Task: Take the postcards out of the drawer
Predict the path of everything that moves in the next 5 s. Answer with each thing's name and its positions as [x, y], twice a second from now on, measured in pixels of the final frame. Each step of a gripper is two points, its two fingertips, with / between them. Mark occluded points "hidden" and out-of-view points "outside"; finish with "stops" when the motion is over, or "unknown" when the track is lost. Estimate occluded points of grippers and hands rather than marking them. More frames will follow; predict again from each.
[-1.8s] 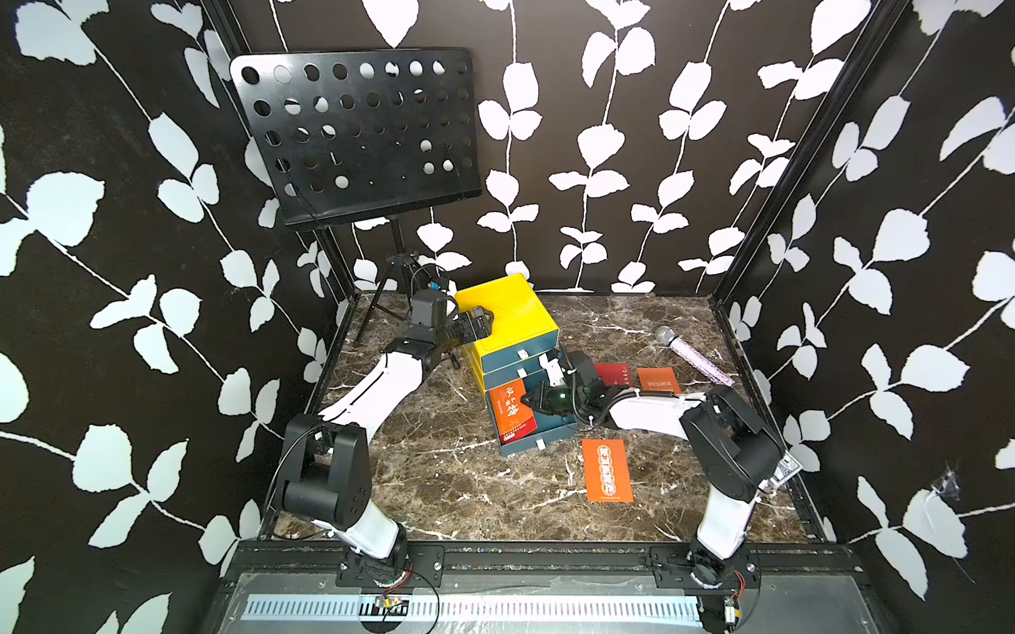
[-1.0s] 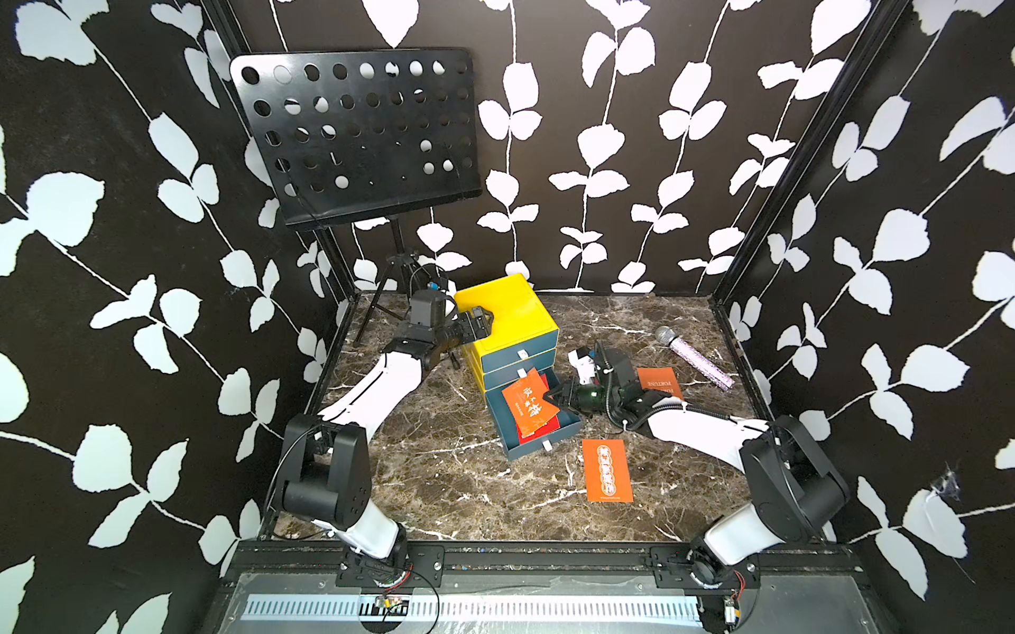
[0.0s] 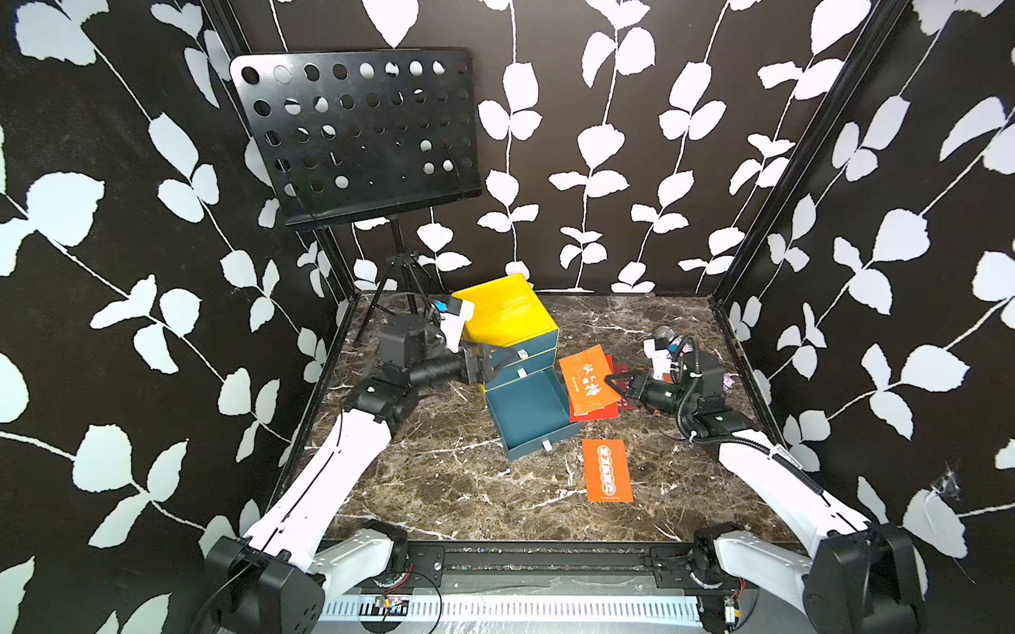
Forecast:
orange postcard with white calligraphy: [590, 380] [600, 370] [601, 365] [602, 363] [603, 363] [609, 368] [611, 371] [609, 367] [609, 361] [607, 367] [605, 379]
red DREAM postcard: [593, 390] [604, 381] [605, 376] [606, 374] [607, 374] [612, 376] [613, 377] [611, 372] [612, 366] [607, 358] [593, 345]
robot's left gripper: [492, 348]/[514, 352] [541, 397]/[559, 398] [570, 393]/[579, 392] [581, 392]/[582, 392] [579, 389]/[579, 389] [565, 379]/[565, 379] [557, 376]/[565, 376] [574, 382]/[581, 381] [582, 379]/[583, 379] [582, 378]/[582, 378] [572, 366]/[572, 366]
robot's right gripper: [605, 380]/[605, 380] [616, 370]/[616, 370] [618, 365]/[618, 365] [618, 366]/[618, 366] [621, 369]/[621, 369] [624, 377]/[624, 377] [628, 377]/[628, 377] [626, 371]/[626, 371] [626, 367]/[626, 367] [625, 369]/[625, 371] [621, 383]/[621, 383]

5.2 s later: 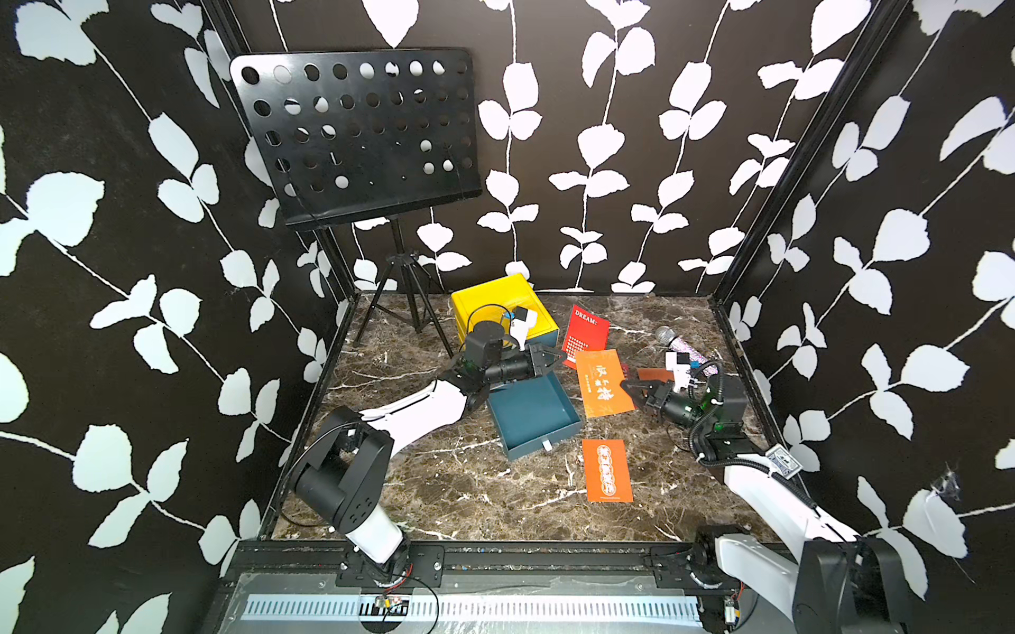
orange postcard with white calligraphy: [604, 384] [607, 373] [608, 355] [600, 341] [588, 338] stops
red DREAM postcard: [585, 339] [561, 310] [540, 292] [533, 289] [534, 290] [545, 290] [569, 299] [590, 309] [592, 319] [605, 351] [630, 408]
robot's left gripper: [566, 355]/[566, 355] [547, 320]/[547, 320] [521, 311]/[521, 311] [517, 306]/[517, 306] [517, 308]/[517, 308] [523, 309]/[523, 309] [551, 320]/[551, 320] [568, 331]/[568, 331] [566, 334]/[570, 334] [541, 335]/[566, 336] [530, 341]/[559, 348]
robot's right gripper: [621, 385]/[621, 385] [625, 374]/[625, 374] [623, 351]/[623, 351] [610, 334]/[610, 334] [602, 332]/[606, 337] [618, 319]/[629, 329] [619, 314]/[629, 322] [600, 317]/[604, 320] [597, 318]/[597, 318] [615, 342]/[615, 343] [638, 414]/[638, 414]

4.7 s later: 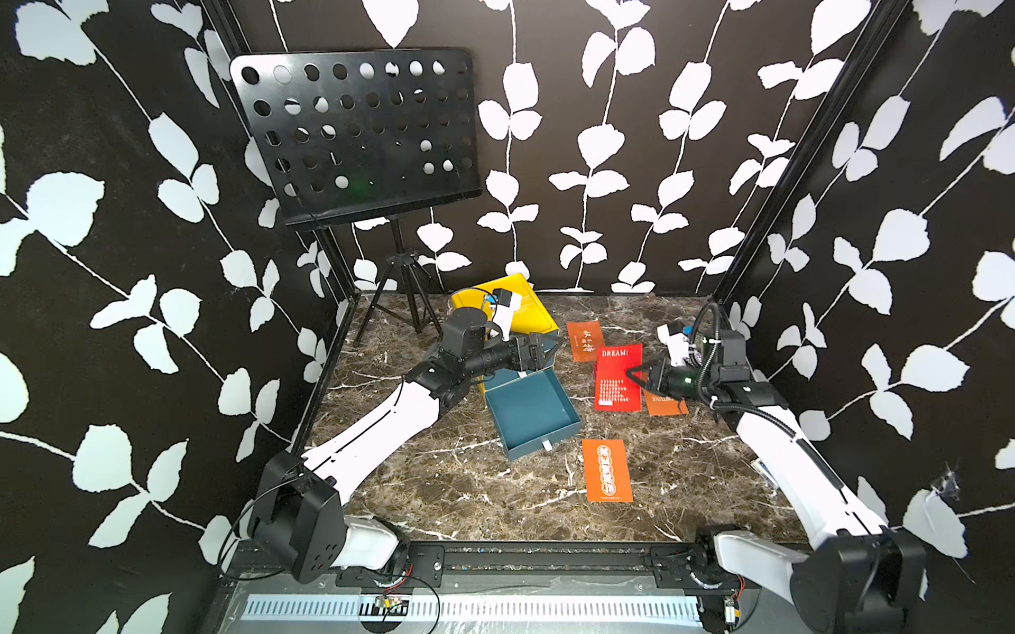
red DREAM postcard: [619, 377] [638, 428] [644, 451] stops
robot's left gripper: [533, 337]/[561, 341] [530, 342]/[559, 349] [529, 345]/[557, 350] [529, 343]/[556, 348] [523, 343]/[551, 346] [517, 350]/[546, 351] [517, 350]/[545, 351] [513, 349]/[541, 350] [499, 351]/[528, 353] [485, 342]/[517, 345] [485, 342]/[517, 345]
robot's right gripper: [626, 371]/[626, 371] [646, 428]/[647, 428] [655, 442]/[657, 443] [661, 447]/[675, 450] [642, 424]/[657, 427] [620, 449]/[637, 453] [634, 449]/[651, 454] [654, 449]/[672, 455] [626, 437]/[647, 443] [606, 448]/[624, 454] [596, 449]/[612, 455]

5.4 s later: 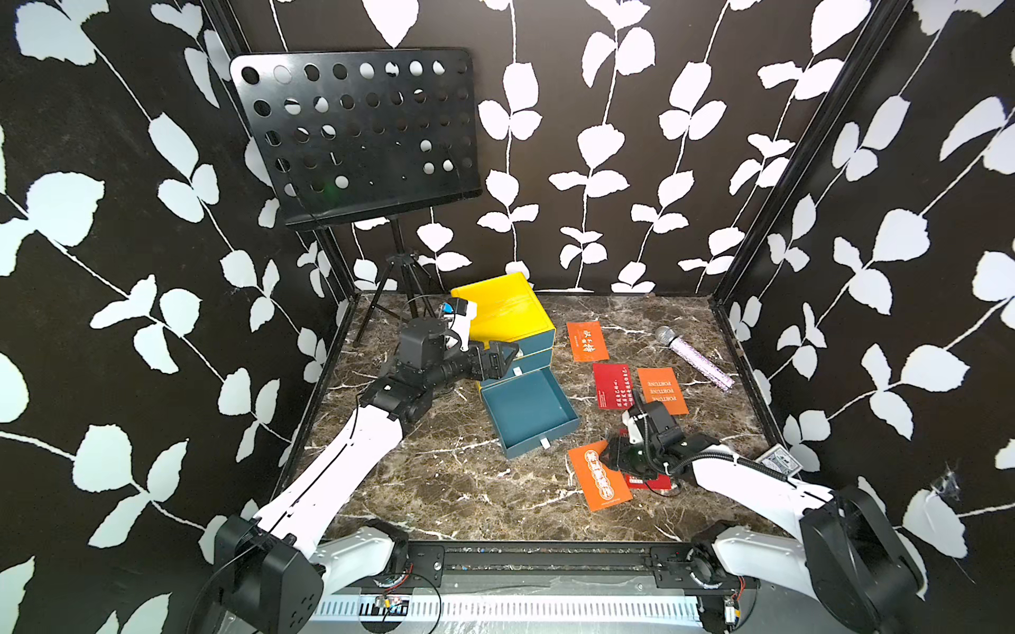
teal drawer: [530, 412] [530, 412] [530, 412] [529, 412] [527, 410] [520, 398] [509, 379] [502, 364] stops
robot's left gripper: [485, 344]/[517, 346] [483, 345]/[515, 347] [462, 348]/[493, 345] [445, 362]/[476, 355] [438, 378]/[469, 369] [438, 379]/[469, 370] [440, 382]/[471, 372] [441, 384]/[472, 375] [432, 386]/[464, 376] [395, 387]/[434, 378] [384, 380]/[422, 379]
robot's right gripper: [600, 458]/[616, 465] [600, 469]/[617, 475] [569, 450]/[584, 453] [546, 442]/[556, 442] [542, 440]/[545, 440] [534, 422]/[534, 422] [515, 396]/[516, 395] [506, 378]/[510, 378] [523, 383]/[533, 383] [619, 366]/[647, 375] [669, 382]/[706, 387]

